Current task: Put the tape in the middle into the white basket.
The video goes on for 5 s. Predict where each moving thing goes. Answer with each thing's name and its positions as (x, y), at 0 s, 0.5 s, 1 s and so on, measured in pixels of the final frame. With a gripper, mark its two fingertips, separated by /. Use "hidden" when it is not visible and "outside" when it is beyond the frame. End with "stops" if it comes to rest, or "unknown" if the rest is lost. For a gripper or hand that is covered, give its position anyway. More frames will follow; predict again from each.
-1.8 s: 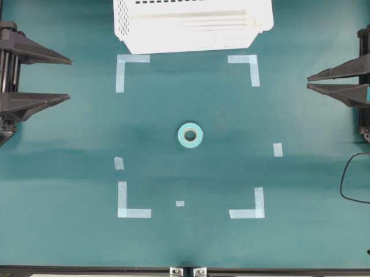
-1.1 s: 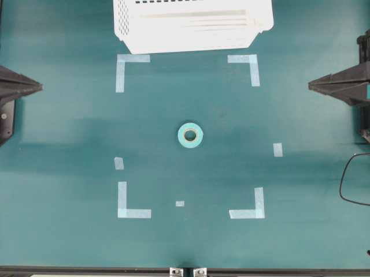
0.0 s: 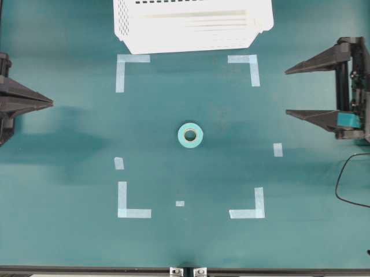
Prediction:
robot's right gripper: (293, 117)/(290, 69) (269, 120)/(267, 74) (244, 123)/(244, 80) (227, 128)/(227, 87) (218, 133)/(218, 94) (214, 139)/(214, 100) (206, 142)/(207, 104) (202, 146)/(202, 109) (200, 149)/(202, 113) (195, 151)/(197, 115) (191, 151)/(193, 116)

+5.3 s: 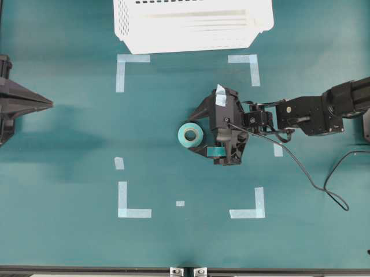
teal tape roll: (190, 135) (190, 134) (190, 131) (192, 127) (196, 119) (200, 107) (205, 86) (214, 53) (222, 20) (226, 7) (221, 24)
robot's right gripper: (190, 151)/(192, 116) (191, 149)/(193, 119) (189, 144)/(190, 120) (193, 141)/(194, 114) (195, 136)/(196, 108) (202, 122)/(204, 93) (202, 91)/(207, 63) (210, 38)/(220, 14) (219, 15)/outside (223, 8)/outside (220, 13)/outside

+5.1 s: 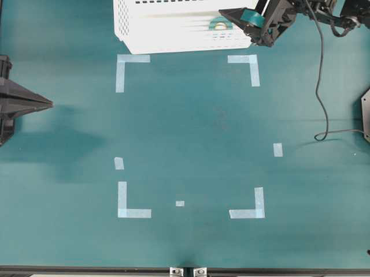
robot's right gripper: (221, 12)/outside (218, 54)/(230, 14) (219, 112)/(221, 68) (230, 130)/(229, 86) (252, 129)/(249, 84) (289, 132)/(283, 86) (324, 129)/(318, 83) (330, 125)/(326, 81) (327, 127)/(324, 86) (327, 128)/(324, 88) (326, 130)/(323, 91)

